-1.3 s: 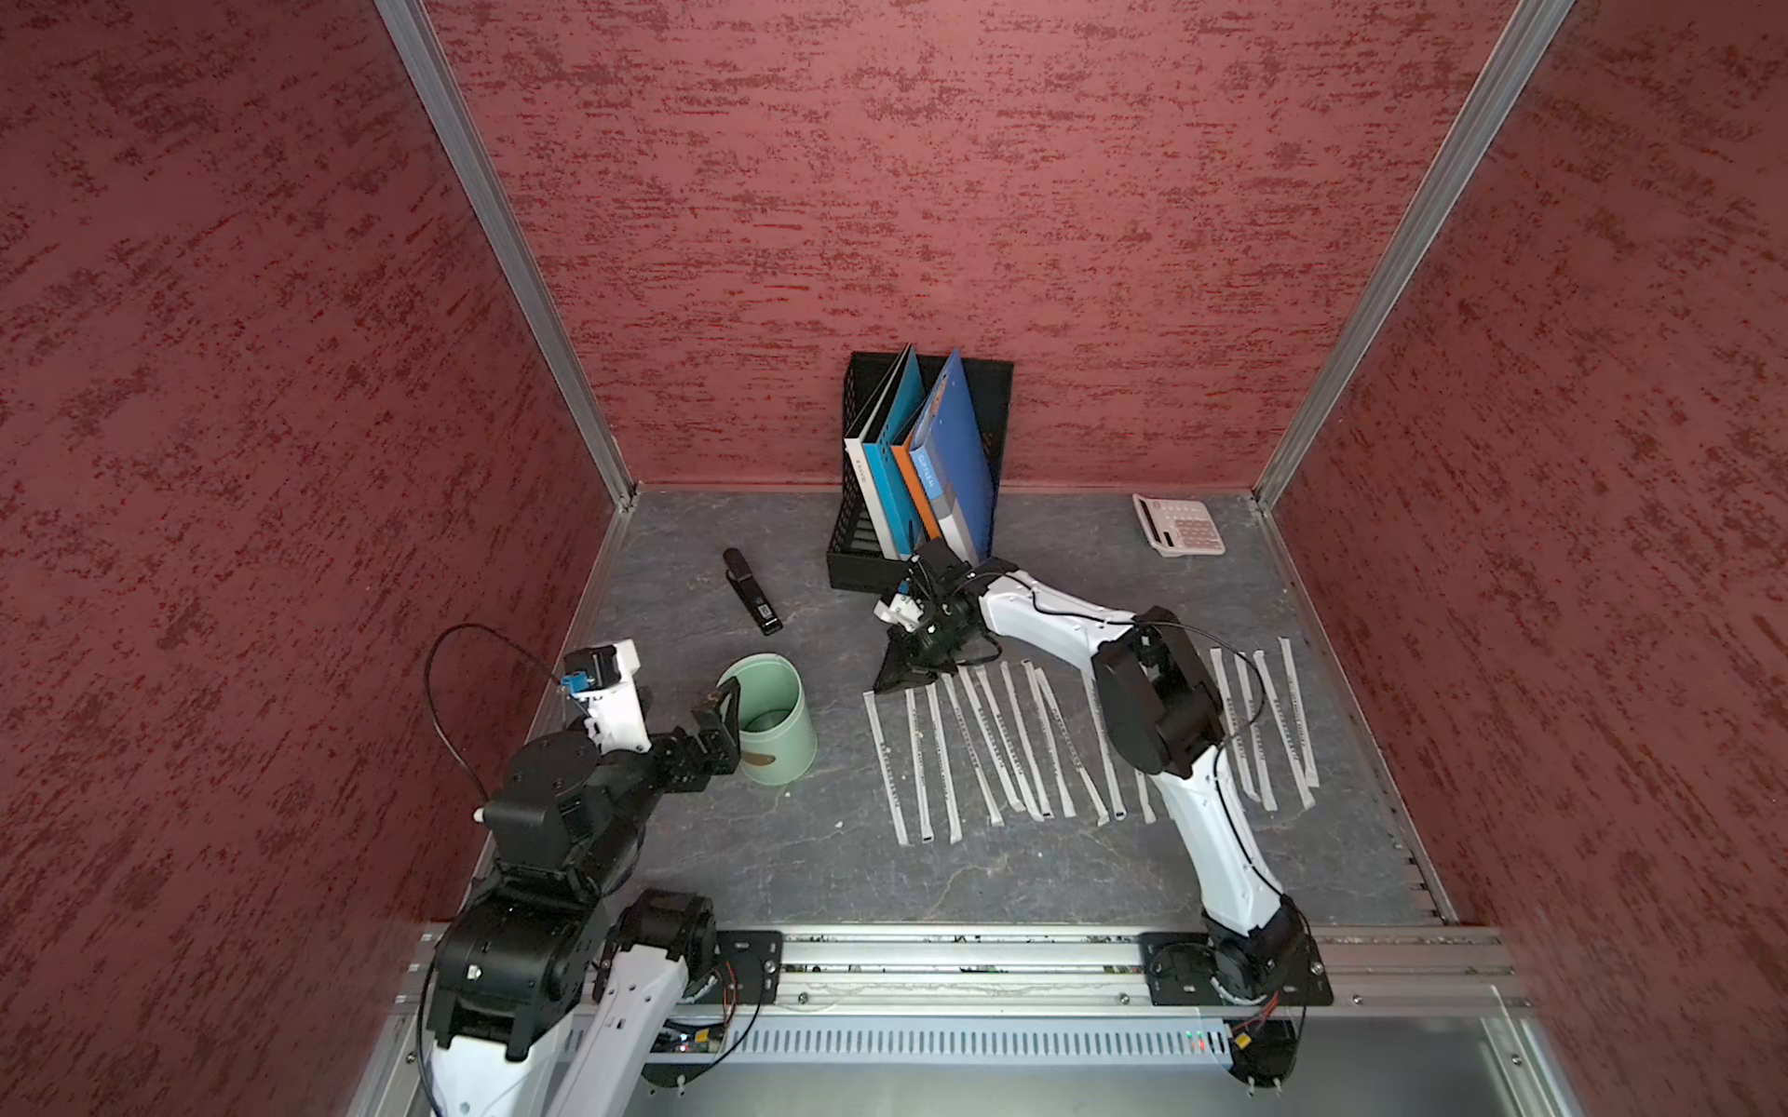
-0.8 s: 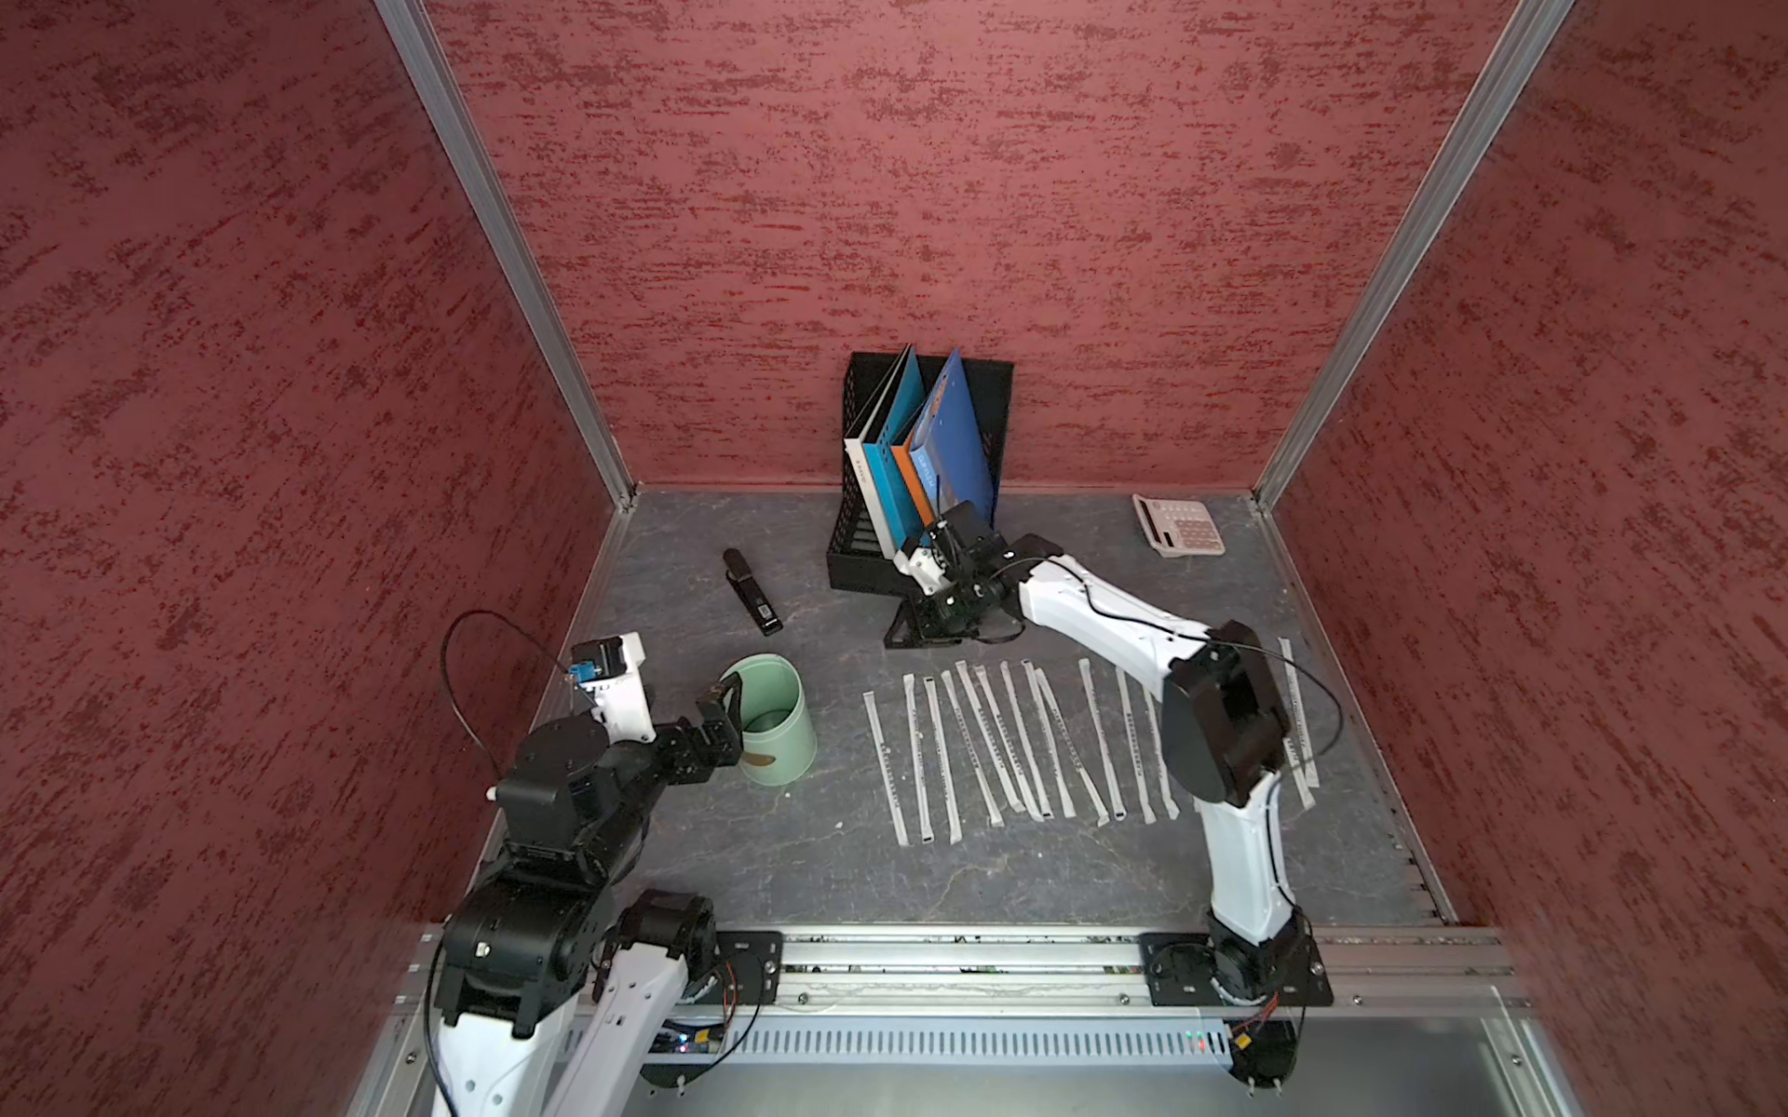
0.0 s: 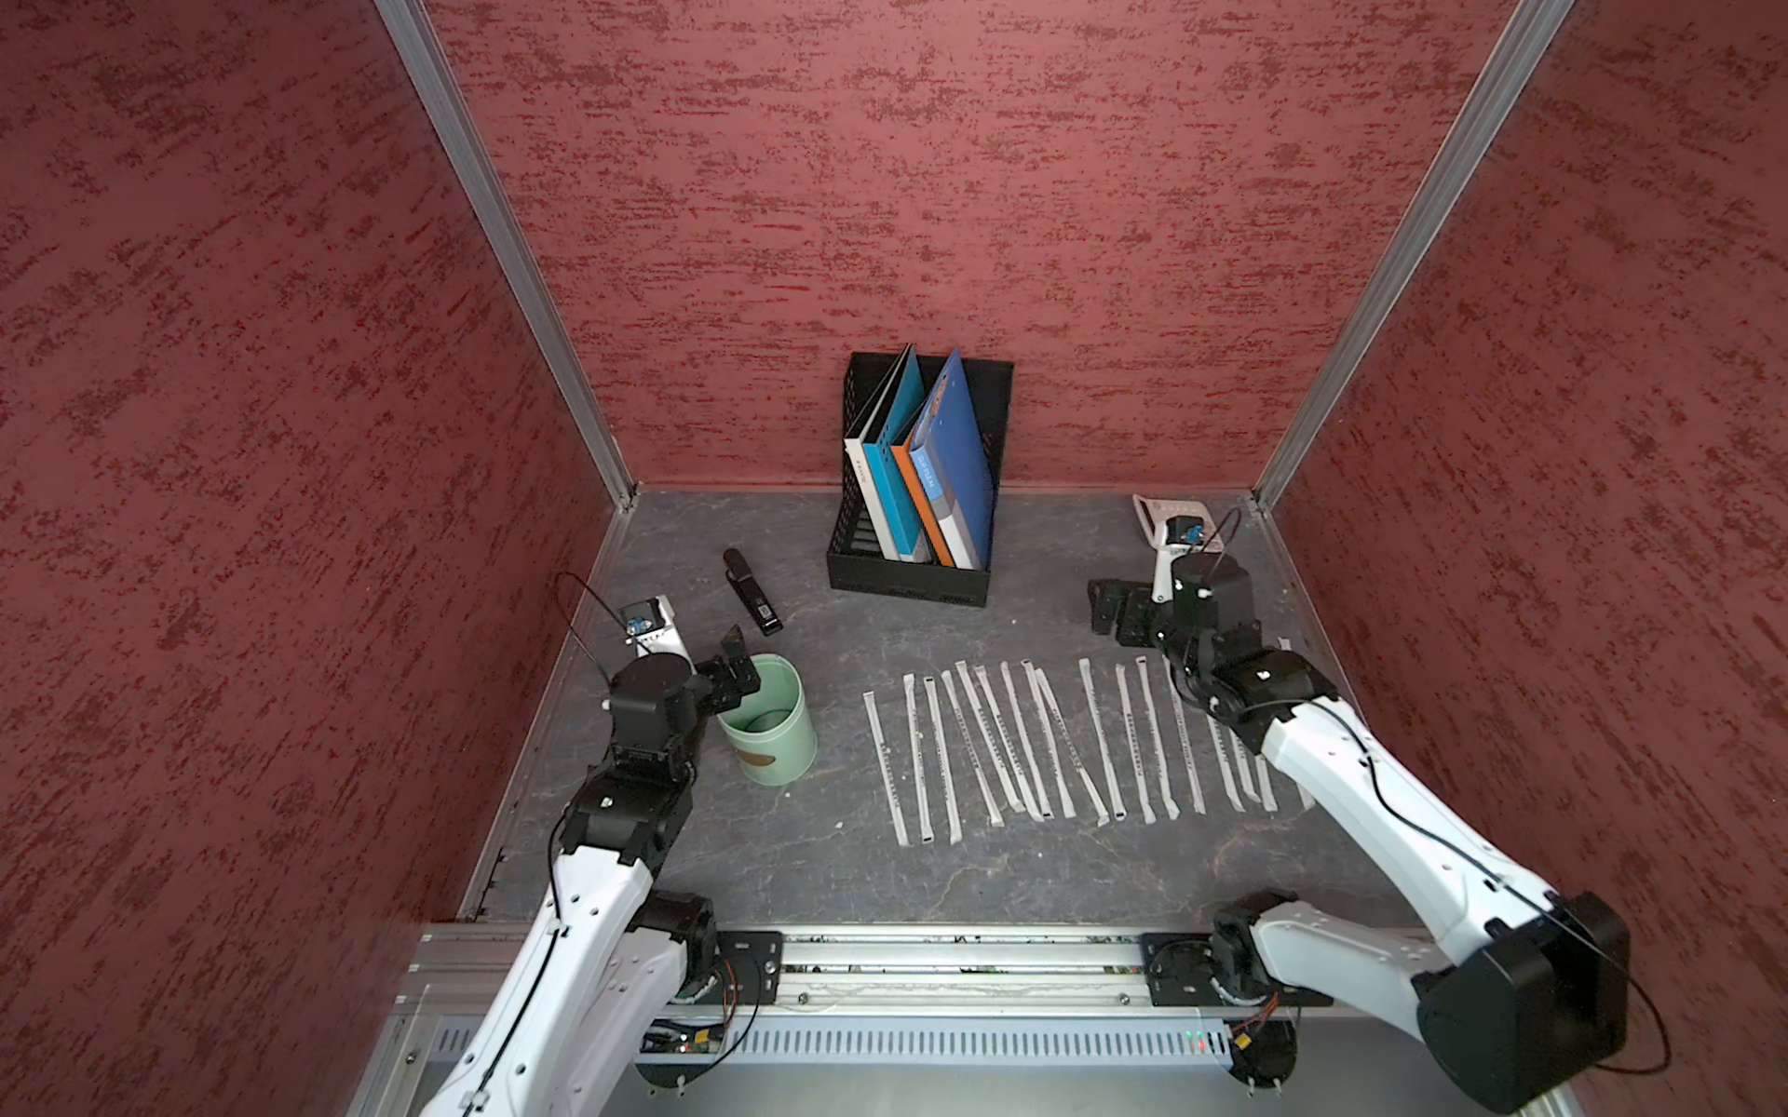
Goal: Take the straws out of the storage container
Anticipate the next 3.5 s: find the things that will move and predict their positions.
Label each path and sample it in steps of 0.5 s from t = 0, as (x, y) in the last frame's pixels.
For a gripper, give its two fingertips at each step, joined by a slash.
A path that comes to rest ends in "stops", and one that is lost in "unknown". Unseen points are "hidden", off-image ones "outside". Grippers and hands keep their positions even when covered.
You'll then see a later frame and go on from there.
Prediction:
robot's left gripper: (660, 652)/(736, 630) (616, 648)/(691, 618) (620, 660)/(689, 629) (652, 643)/(718, 621) (681, 621)/(746, 611) (692, 622)/(757, 616) stops
robot's right gripper: (1094, 586)/(1165, 591) (1135, 579)/(1206, 593) (1136, 584)/(1205, 599) (1133, 596)/(1202, 606) (1137, 615)/(1205, 620) stops

